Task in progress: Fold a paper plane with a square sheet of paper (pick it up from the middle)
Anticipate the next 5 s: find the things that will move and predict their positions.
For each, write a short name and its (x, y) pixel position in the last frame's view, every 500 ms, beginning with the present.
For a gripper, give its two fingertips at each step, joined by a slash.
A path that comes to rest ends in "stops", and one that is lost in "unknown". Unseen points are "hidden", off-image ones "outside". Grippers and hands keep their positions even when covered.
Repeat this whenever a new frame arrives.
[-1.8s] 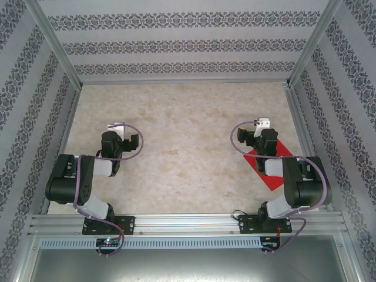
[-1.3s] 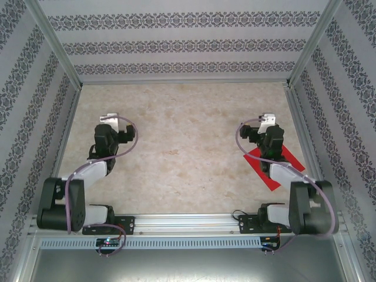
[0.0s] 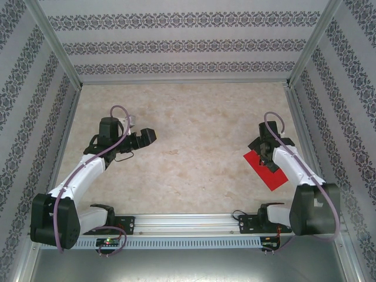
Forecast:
red square paper: (274, 163) (274, 163) (274, 163) (274, 162) (268, 157) (240, 147) (211, 146) (200, 151) (200, 151) (200, 151) (195, 150)
robot's left gripper: (143, 140)/(157, 135) (147, 142)/(160, 138) (147, 146)/(160, 141) (147, 146)/(160, 141) (146, 148)/(160, 143) (144, 151)/(158, 146) (132, 153)/(149, 149) (130, 158)/(147, 153) (132, 160)/(149, 154) stops
robot's right gripper: (257, 149)/(271, 164) (250, 149)/(264, 164) (249, 150)/(261, 165) (252, 155)/(262, 170) (247, 151)/(258, 165) (222, 148)/(237, 158) (189, 157)/(206, 159) (181, 162)/(199, 163) (196, 144)/(215, 150) (191, 145)/(209, 148) (185, 147)/(203, 146)

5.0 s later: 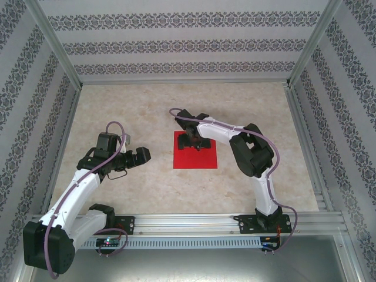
red square paper: (195, 150) (195, 150) (195, 150) (195, 149) (195, 148) (194, 147) (187, 142) (174, 140) (173, 146) (177, 151) (178, 151)
robot's left gripper: (133, 162)/(149, 156) (133, 161)/(150, 156) (134, 163)/(150, 158) (134, 164)/(150, 158) (134, 164)/(150, 158) (134, 164)/(150, 158) (134, 163)/(150, 158) (132, 153)/(148, 148) (137, 156)/(152, 148) (142, 153)/(156, 146) (156, 154)/(164, 150)
robot's right gripper: (185, 147)/(203, 146) (185, 145)/(204, 146) (186, 148)/(204, 149) (187, 148)/(204, 149) (188, 146)/(202, 147) (191, 145)/(199, 145) (189, 141)/(193, 141) (170, 133)/(173, 134) (175, 145)/(179, 147) (179, 149)/(183, 151) (179, 150)/(184, 152)

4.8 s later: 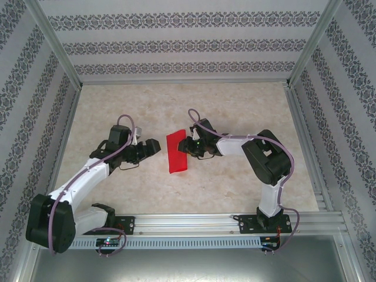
robot's left gripper: (149, 154)/(161, 148) (165, 153)/(170, 151) (172, 155)/(175, 154) (173, 156)/(176, 155) (177, 155)/(180, 154) (178, 152)/(182, 151) (175, 147)/(179, 146) (171, 145)/(175, 144) (170, 146)/(174, 145) stops
robot's right gripper: (179, 149)/(183, 152) (180, 149)/(185, 152) (180, 149)/(186, 152) (183, 148)/(192, 150) (184, 146)/(193, 147) stops

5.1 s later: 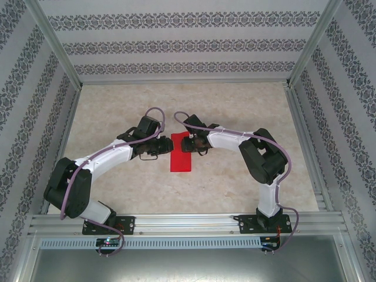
robot's left gripper: (168, 148)/(172, 147) (168, 149)/(172, 148) (167, 150)/(172, 149) (169, 152)/(173, 150) (172, 153)/(176, 152) (175, 154)/(177, 153) stops
robot's right gripper: (185, 148)/(193, 148) (184, 149)/(193, 148) (184, 149)/(193, 148) (184, 149)/(193, 148) (184, 149)/(193, 148) (184, 149)/(193, 148) (184, 149)/(193, 148) (186, 146)/(196, 146) (180, 147)/(180, 147) (184, 150)/(184, 150) (186, 151)/(186, 151)

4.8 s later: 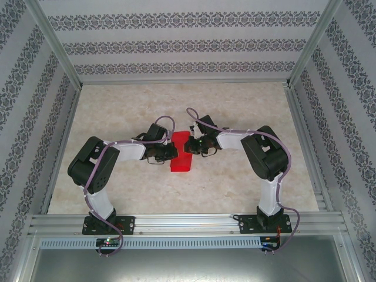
robot's right gripper: (186, 151)/(186, 151) (184, 154)/(184, 154) (186, 157)/(186, 157) (184, 158)/(184, 158) (184, 162)/(184, 162) (188, 166)/(188, 166) (182, 166)/(182, 166) (185, 170)/(185, 170) (192, 172)/(192, 172) (183, 148)/(184, 148) (186, 147)/(186, 147)

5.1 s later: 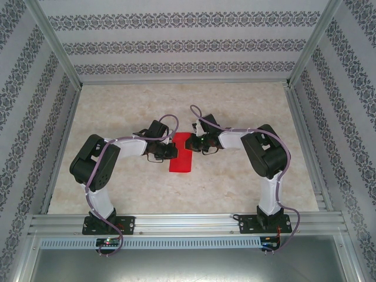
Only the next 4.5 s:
robot's right gripper: (186, 147)/(186, 147) (192, 142)/(192, 142) (184, 139)/(184, 139) (189, 137)/(189, 137) (196, 133)/(196, 133) (188, 142)/(188, 142) (185, 150)/(185, 150) (194, 147)/(196, 148) (190, 143)/(194, 145) (188, 142)/(193, 144)

